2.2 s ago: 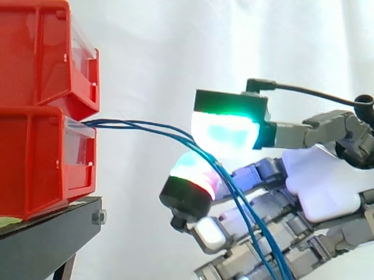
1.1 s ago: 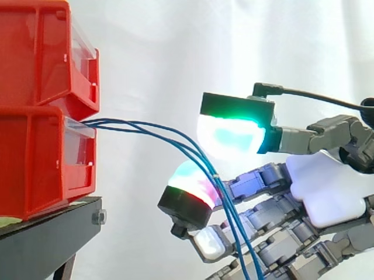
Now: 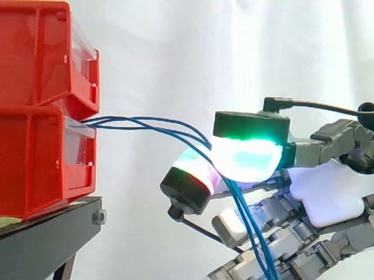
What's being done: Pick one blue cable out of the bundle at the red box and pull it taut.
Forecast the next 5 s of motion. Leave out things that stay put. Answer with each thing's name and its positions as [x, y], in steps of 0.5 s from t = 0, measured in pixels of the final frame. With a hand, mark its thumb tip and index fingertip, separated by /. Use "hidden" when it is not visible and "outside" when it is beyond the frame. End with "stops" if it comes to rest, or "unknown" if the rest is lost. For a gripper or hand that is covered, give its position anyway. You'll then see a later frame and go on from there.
blue cable: [212, 149] [217, 154] [219, 159] [217, 154] [214, 148] [216, 155] [215, 156] [214, 157] [210, 156] [202, 152] [200, 152]
blue cable with yellow tag: [209, 149] [216, 155] [216, 160] [214, 156] [213, 153] [213, 156] [213, 157] [213, 158] [208, 157] [200, 155] [197, 156]
blue cable: [205, 157] [214, 158] [217, 161] [213, 161] [199, 163] [207, 162] [209, 160] [210, 159] [203, 162] [182, 171] [175, 177]
five-fingered robot hand: [223, 170]/[200, 151] [208, 142]/[210, 157] [210, 147]/[212, 161] [225, 172]/[210, 160] [210, 147]/[206, 157] [207, 146]/[207, 158] [206, 146]/[206, 159] [205, 146]/[205, 159] [206, 148]/[202, 160] [210, 147]/[195, 159] [201, 139]/[194, 161]

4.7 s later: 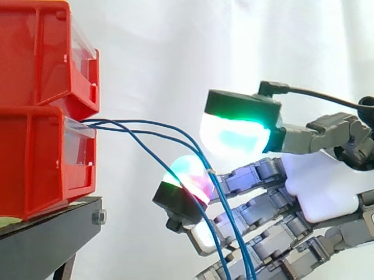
blue cable: [199, 150] [200, 153] [203, 158] [201, 160] [196, 158] [191, 160] [191, 161] [195, 160] [196, 161] stops
blue cable with yellow tag: [197, 154] [198, 156] [200, 159] [197, 158] [191, 155] [185, 159] [186, 159] [189, 157] stops
blue cable: [174, 175] [177, 178] [156, 182] [138, 184] [133, 184] stops
five-fingered robot hand: [211, 147]/[193, 159] [200, 142]/[194, 161] [201, 149]/[195, 162] [204, 156]/[193, 160] [207, 163]/[189, 157] [209, 152]/[185, 162] [205, 151]/[186, 164] [206, 167]/[189, 162] [204, 165]/[189, 161] [203, 164]/[188, 161] [200, 160]/[189, 162]

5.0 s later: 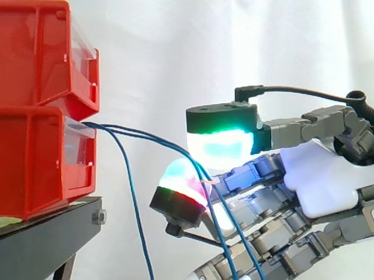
blue cable: [198, 163] [207, 162] [206, 159] [205, 157] [204, 155] [206, 155] [208, 154] [210, 152] [211, 149] [206, 148] [204, 154]
blue cable with yellow tag: [190, 157] [200, 156] [198, 155] [198, 153] [198, 151] [199, 150] [201, 150] [202, 146] [202, 139] [199, 142] [197, 147]
five-fingered robot hand: [200, 160]/[189, 162] [193, 141]/[194, 158] [194, 131]/[195, 159] [204, 150]/[195, 157] [214, 169]/[195, 155] [213, 165]/[196, 153] [209, 155]/[197, 151] [209, 150]/[196, 145] [214, 149]/[192, 135] [207, 145]/[191, 140] [216, 167]/[196, 150]

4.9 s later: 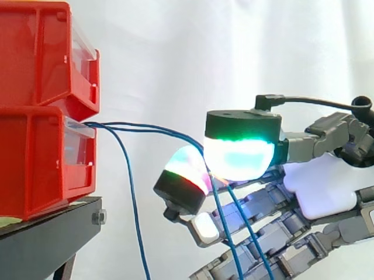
blue cable: [204, 153] [205, 155] [206, 156] [206, 157] [209, 157] [211, 157] [210, 157] [210, 158] [202, 159] stops
blue cable with yellow tag: [198, 147] [195, 149] [192, 151] [189, 153] [178, 163] [158, 178] [152, 181] stops
five-fingered robot hand: [216, 169]/[195, 149] [213, 159]/[197, 154] [210, 149]/[199, 159] [207, 138]/[200, 164] [207, 146]/[202, 163] [207, 157]/[205, 161] [206, 155]/[204, 162] [204, 147]/[204, 164] [202, 141]/[198, 167] [200, 146]/[198, 166] [198, 150]/[198, 165]

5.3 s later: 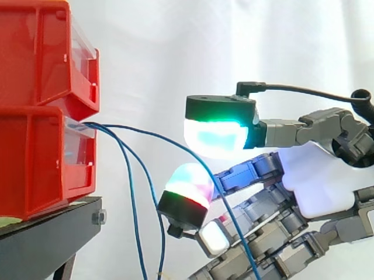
blue cable: [199, 160] [200, 160] [202, 163] [197, 161] [199, 160] [202, 158] [204, 156] [188, 159] [200, 158] [205, 156] [207, 156]
five-fingered robot hand: [196, 148]/[195, 167] [196, 150]/[195, 165] [199, 157]/[196, 165] [200, 161]/[195, 165] [201, 154]/[193, 162] [196, 148]/[192, 158] [192, 141]/[191, 153] [190, 140]/[181, 163] [192, 143]/[187, 157] [193, 143]/[191, 153] [194, 145]/[193, 152]

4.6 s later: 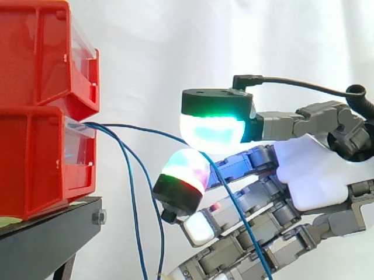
blue cable: [206, 156] [207, 156] [209, 157] [213, 154] [216, 151] [216, 150] [215, 150] [216, 148] [216, 144] [214, 145] [202, 162]
five-fingered robot hand: [193, 143]/[192, 152] [194, 145]/[193, 152] [196, 147]/[195, 152] [200, 144]/[199, 150] [204, 141]/[203, 149] [206, 141]/[203, 148] [207, 143]/[203, 148] [207, 141]/[201, 144] [206, 137]/[200, 139] [206, 139]/[200, 141] [209, 165]/[202, 166]

